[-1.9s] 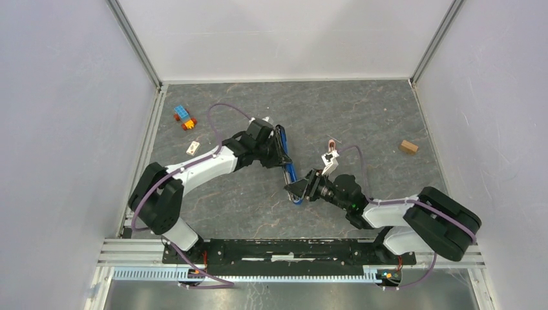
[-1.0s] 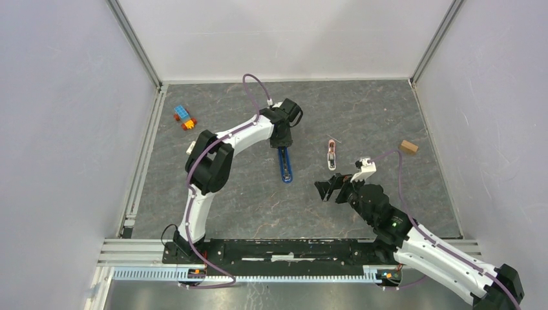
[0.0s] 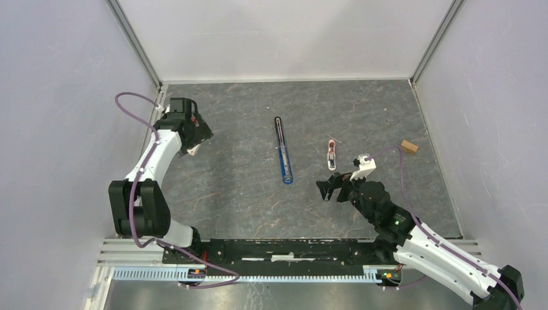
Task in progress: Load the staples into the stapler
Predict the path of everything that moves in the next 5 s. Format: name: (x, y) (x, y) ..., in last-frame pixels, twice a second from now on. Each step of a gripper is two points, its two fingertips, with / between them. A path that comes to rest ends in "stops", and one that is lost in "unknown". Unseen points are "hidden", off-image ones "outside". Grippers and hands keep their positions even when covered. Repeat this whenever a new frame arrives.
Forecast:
small white staple box: (193, 148) (193, 148) (193, 148) (193, 148) (193, 149) (205, 156) (242, 175) (260, 195) (265, 200) (265, 200) hidden
robot's left gripper: (187, 151)/(207, 138) (183, 157)/(198, 141) (183, 156)/(198, 140) (185, 154)/(197, 142) (187, 153)/(197, 144) (199, 159)/(210, 151) (236, 172)/(249, 169) (254, 197)/(269, 195) (256, 185)/(276, 186) (259, 178)/(270, 192) (262, 188)/(267, 206)

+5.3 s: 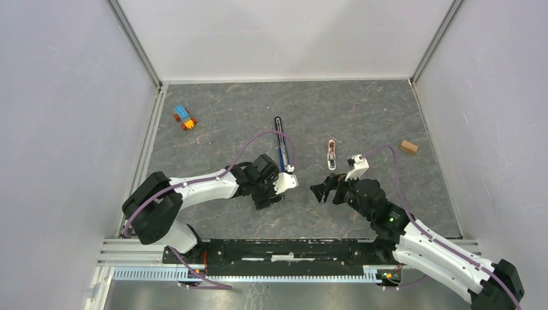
robot's left gripper: (265, 189)/(269, 205) (266, 192)/(269, 202) (270, 192)/(272, 200) (277, 185)/(278, 193) stops
robot's right gripper: (311, 186)/(329, 183) (312, 186)/(330, 182) (310, 188)/(328, 185) (303, 190)/(317, 188) (293, 194)/(303, 195) (288, 189)/(297, 190) (287, 188)/(295, 190) (286, 188)/(294, 190) (284, 188)/(292, 190) stops

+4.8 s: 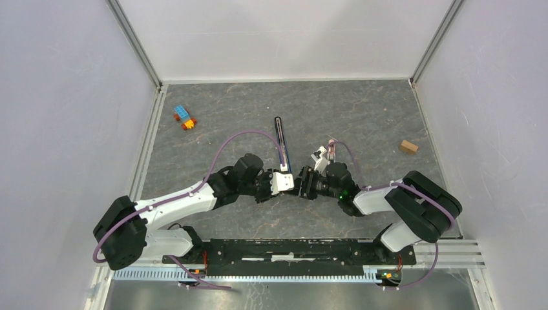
robot's left gripper: (279, 186)/(280, 195) (277, 188)/(278, 196) (278, 187)/(279, 195) (278, 187)/(279, 195) (279, 186)/(279, 195) (278, 184)/(279, 195) (266, 182)/(268, 200) (264, 185)/(266, 204) (267, 186)/(268, 202) (268, 189)/(269, 200) (268, 190)/(269, 198)

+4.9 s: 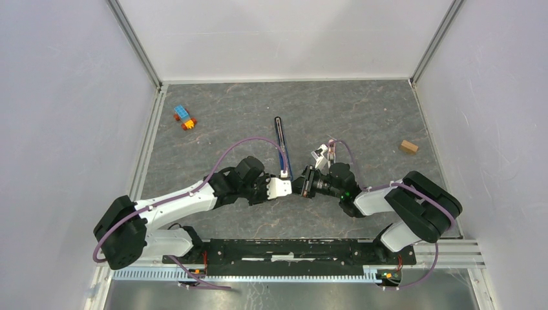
robot's left gripper: (268, 190)/(269, 198) (268, 188)/(269, 196) (261, 189)/(262, 196) (260, 189)/(263, 195) (256, 172)/(270, 191) (213, 148)/(237, 152) (187, 162)/(213, 158) stops
robot's right gripper: (282, 189)/(283, 190) (285, 188)/(286, 188) (302, 194)/(304, 194) (312, 195)/(317, 196) (316, 187)/(323, 187) (293, 175)/(300, 174) (264, 185)/(271, 181) (262, 189)/(268, 185) stops

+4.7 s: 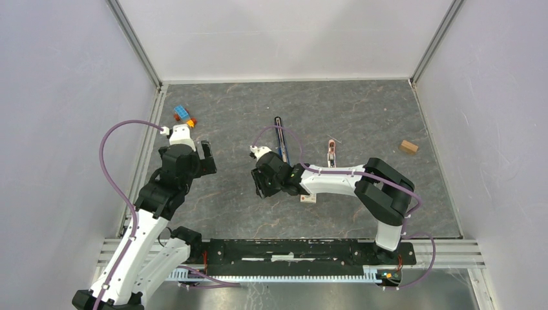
robot's right gripper: (258, 192)/(264, 189) (262, 189)/(270, 184) (261, 187)/(268, 182) (264, 188)/(271, 183) (265, 190)/(271, 184) (267, 187)/(272, 183) (269, 185)/(273, 181) (267, 179)/(272, 176) (267, 185)/(270, 182) stops

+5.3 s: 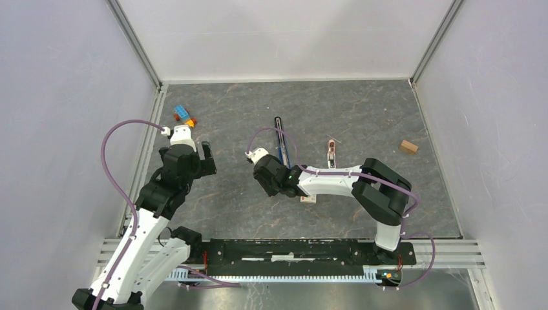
robot's right gripper: (266, 187)/(270, 184) (267, 188)/(270, 185) (267, 187)/(269, 186) (267, 182)/(269, 181) (280, 166)/(283, 165) (286, 162)/(288, 162) (286, 164)/(288, 163) stops

